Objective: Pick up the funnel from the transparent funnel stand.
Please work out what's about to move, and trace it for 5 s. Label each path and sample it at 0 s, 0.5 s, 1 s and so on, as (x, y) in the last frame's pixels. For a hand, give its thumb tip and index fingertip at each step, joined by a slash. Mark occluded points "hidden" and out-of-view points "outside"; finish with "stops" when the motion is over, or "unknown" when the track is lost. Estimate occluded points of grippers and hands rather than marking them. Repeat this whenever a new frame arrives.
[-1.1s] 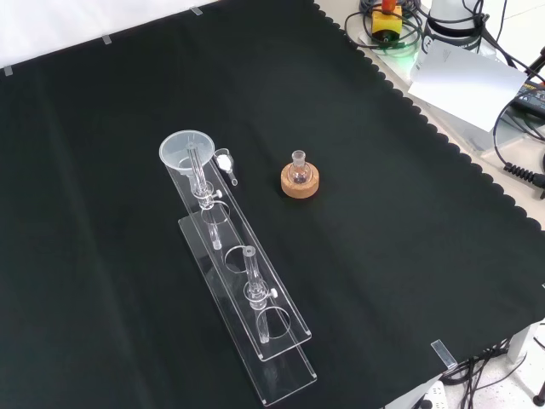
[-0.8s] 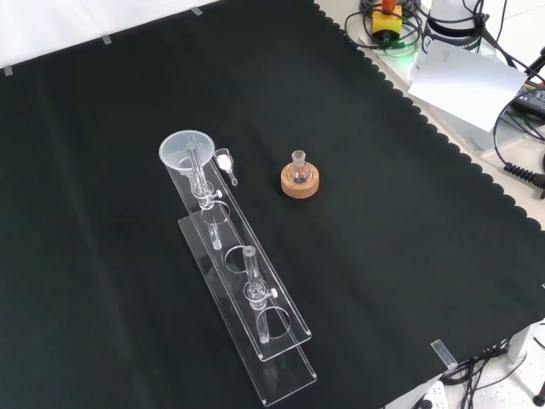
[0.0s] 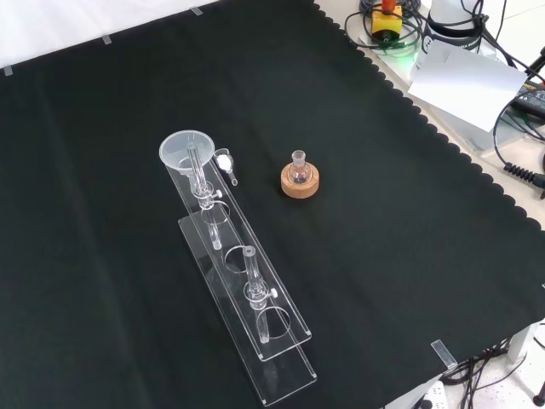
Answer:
white robot hand: outside outside (232, 30)/(169, 24) (229, 66)/(156, 60) (231, 102)/(150, 97) (231, 129)/(147, 133) (233, 142)/(145, 150) (229, 152)/(143, 158) (225, 161)/(140, 166) (223, 167)/(139, 172) (222, 169)/(138, 173)

